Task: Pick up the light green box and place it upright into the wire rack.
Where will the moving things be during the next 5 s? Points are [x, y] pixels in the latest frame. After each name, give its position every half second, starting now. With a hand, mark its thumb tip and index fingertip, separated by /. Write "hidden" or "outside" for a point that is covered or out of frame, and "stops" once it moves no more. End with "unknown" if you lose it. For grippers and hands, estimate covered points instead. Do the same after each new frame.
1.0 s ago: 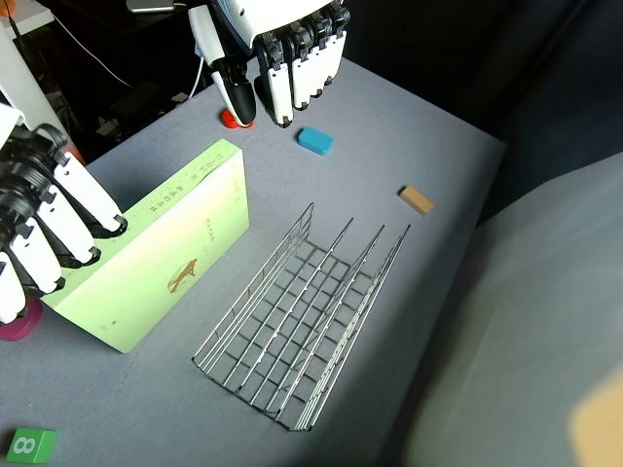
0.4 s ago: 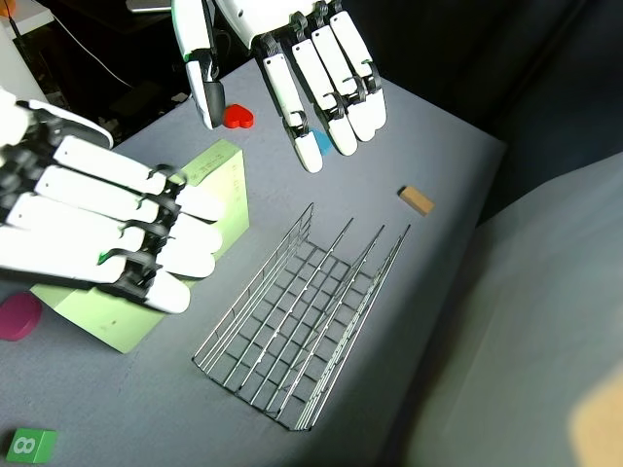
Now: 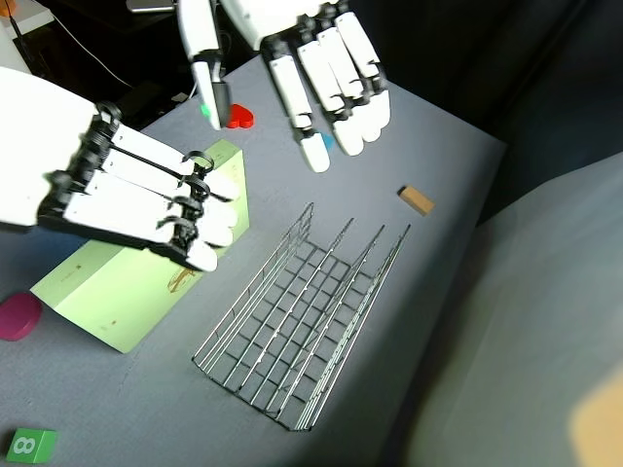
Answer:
light green box: [147, 244] [147, 244] [147, 244] [147, 244] [147, 244] [143, 251] [137, 250] [151, 234] [200, 224] [253, 221] [268, 240]
left white five-fingered robot hand: [136, 170]/[237, 192] [156, 175]/[252, 189] [161, 185]/[261, 194] [163, 190]/[265, 215] [164, 193]/[251, 225] [156, 195]/[225, 222] [145, 188]/[207, 212] [156, 163]/[225, 189] [208, 149]/[280, 172] [265, 156]/[333, 170] [280, 175]/[348, 193]
right white five-fingered robot hand: [220, 126]/[321, 168] [257, 131]/[349, 169] [289, 129]/[380, 161] [303, 125]/[391, 154] [312, 122]/[394, 153] [325, 116]/[408, 144] [337, 111]/[422, 136] [341, 110]/[428, 132] stops

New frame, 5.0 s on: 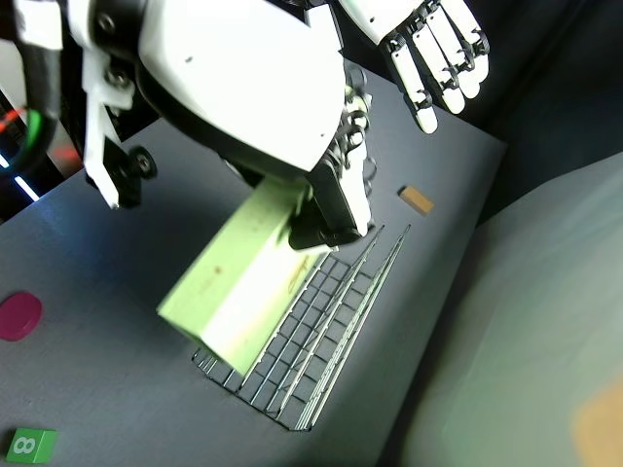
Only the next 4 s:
light green box: [268, 240] [271, 255] [263, 270] [261, 279] [262, 281] [265, 281] stops
left white five-fingered robot hand: [280, 175]/[348, 193] [282, 195]/[342, 211] [273, 214]/[328, 230] [270, 226]/[322, 242] [269, 230]/[322, 245] [262, 222]/[336, 235] [250, 207]/[358, 218] [132, 215]/[261, 245] [87, 222]/[157, 253]
right white five-fingered robot hand: [345, 109]/[430, 131] [347, 109]/[429, 130] [347, 109]/[429, 130] [346, 108]/[428, 129] [346, 108]/[426, 129] [335, 110]/[416, 133] [317, 114]/[399, 140] [291, 122]/[369, 148] [277, 126]/[326, 141]

